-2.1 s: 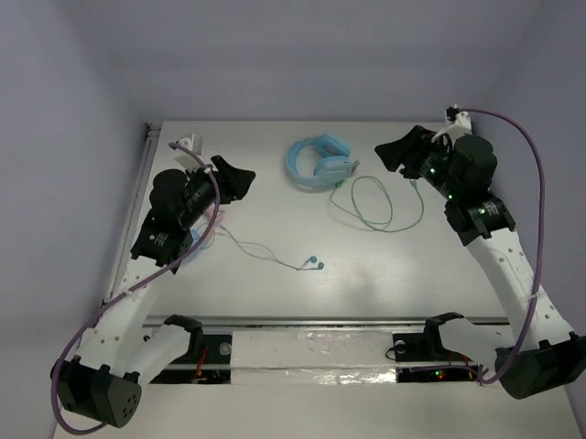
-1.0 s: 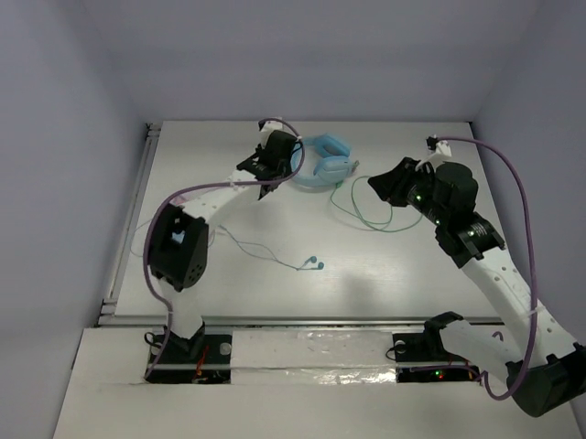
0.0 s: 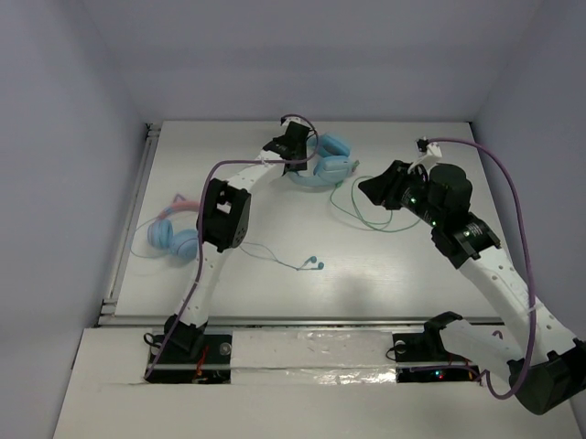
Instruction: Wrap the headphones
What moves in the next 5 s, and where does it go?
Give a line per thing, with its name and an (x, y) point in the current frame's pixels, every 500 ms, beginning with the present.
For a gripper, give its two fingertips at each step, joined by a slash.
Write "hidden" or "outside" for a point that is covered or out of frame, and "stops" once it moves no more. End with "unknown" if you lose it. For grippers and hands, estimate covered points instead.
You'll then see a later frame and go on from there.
light blue over-ear headphones: (320, 162) (306, 135) (293, 109) (287, 105) (281, 96) (269, 90) (269, 134) (291, 153) (286, 199) (298, 220) (304, 221)
green headphone cable: (375, 207) (365, 200) (355, 194) (352, 192) (351, 189) (352, 187) (340, 210) (336, 227) (344, 240) (337, 236) (336, 230)
robot's left gripper: (284, 168)/(297, 167) (285, 167)/(288, 167) (251, 104)/(255, 104) (246, 103)/(250, 102) (242, 94)/(245, 93) (230, 90)/(234, 89) (235, 148)/(238, 146) (249, 159)/(252, 157) (253, 187)/(257, 187) (266, 199)/(270, 200) (276, 199)/(279, 200)
robot's right gripper: (360, 183)/(367, 183) (360, 186)/(363, 186) (330, 176)/(346, 174) (310, 185)/(323, 178) (310, 199)/(320, 193) (319, 205)/(320, 204) (298, 219)/(298, 219) (290, 237)/(290, 237) (305, 221)/(305, 221) (316, 198)/(317, 198) (329, 183)/(335, 181)

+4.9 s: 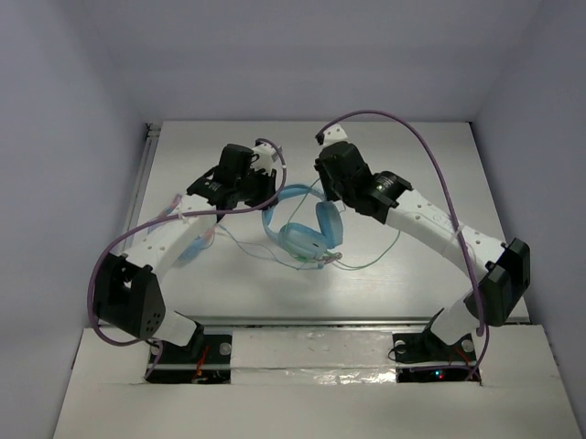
light blue over-ear headphones: (303, 222) (303, 211) (299, 192) (303, 168) (298, 146) (294, 138) (302, 153) (306, 183) (305, 187) (305, 199) (305, 220)
green headphone cable: (335, 230) (335, 224) (323, 210) (321, 196) (318, 185) (314, 189) (318, 201) (317, 221) (311, 224) (311, 228) (315, 233)
robot's left gripper: (275, 200)/(278, 201) (274, 187)/(278, 188) (271, 166)/(275, 167) (267, 153)/(271, 154) (264, 140)/(267, 139) (250, 145)/(253, 143) (261, 159)/(265, 158) (262, 192)/(266, 191) (261, 188)/(265, 187) (263, 193)/(267, 192) (257, 216)/(262, 216)
robot's right gripper: (328, 183)/(334, 180) (332, 178)/(341, 177) (320, 184)/(335, 181) (311, 211)/(321, 209) (315, 221)/(315, 221) (308, 241)/(308, 241) (307, 251)/(307, 251) (297, 256)/(297, 256) (301, 266)/(300, 266) (296, 238)/(296, 238) (314, 203)/(314, 203)

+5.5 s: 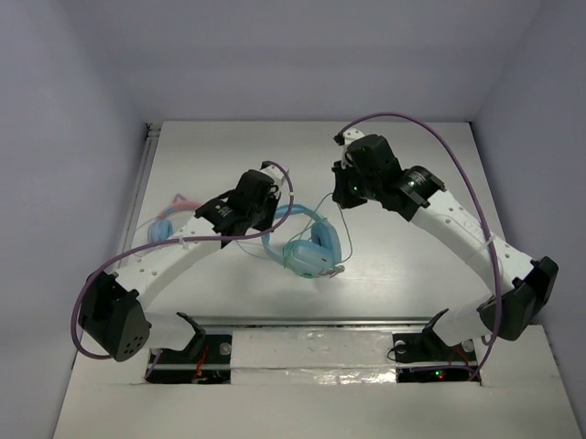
light blue over-ear headphones: (305, 241) (309, 224) (312, 205) (315, 186) (316, 183) (318, 182) (320, 176) (323, 154) (321, 158) (320, 176) (326, 207)
green headphone cable: (319, 238) (319, 224) (318, 209) (317, 193) (317, 191) (318, 190) (319, 184) (322, 168) (322, 173) (321, 189) (325, 214)
robot's left gripper: (269, 218)/(273, 219) (272, 196)/(276, 198) (275, 178)/(280, 179) (278, 161)/(282, 162) (281, 159)/(285, 160) (281, 156)/(286, 157) (281, 155)/(285, 155) (280, 142)/(283, 141) (277, 152)/(281, 150) (276, 178)/(280, 176) (290, 210)/(293, 208)
robot's right gripper: (336, 195)/(336, 195) (339, 193)/(339, 193) (335, 197)/(342, 196) (329, 205)/(340, 204) (324, 210)/(335, 210) (325, 197)/(336, 197) (326, 192)/(327, 192) (324, 205)/(324, 205) (305, 218)/(305, 218) (304, 229)/(304, 229) (306, 235)/(309, 237)

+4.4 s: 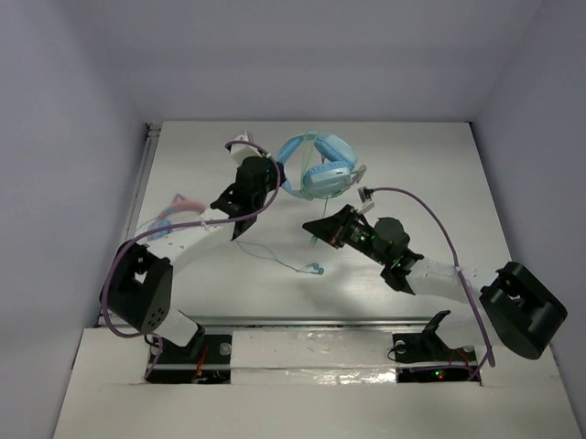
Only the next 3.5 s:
light blue over-ear headphones: (318, 166) (327, 207) (325, 209) (327, 213) (330, 216) (346, 209) (363, 196) (363, 196)
green headphone cable: (320, 180) (325, 214) (324, 216) (327, 219) (331, 226) (340, 219) (355, 207) (355, 207)
blue wired earbuds: (273, 256) (273, 256) (273, 256) (273, 256) (273, 256) (278, 251) (282, 235) (282, 235)
robot's left gripper: (277, 166)/(280, 164) (288, 206)/(292, 205) (288, 211)/(292, 210) (290, 213)/(294, 211) (293, 217)/(297, 216) (313, 202)/(316, 202) (310, 188)/(336, 183) (282, 158)/(312, 155)
robot's right gripper: (302, 226)/(302, 226) (305, 236)/(307, 238) (297, 221)/(303, 227) (310, 221)/(310, 221) (310, 218)/(310, 218) (348, 188)/(351, 189) (378, 184)/(401, 193) (406, 179)/(431, 190)

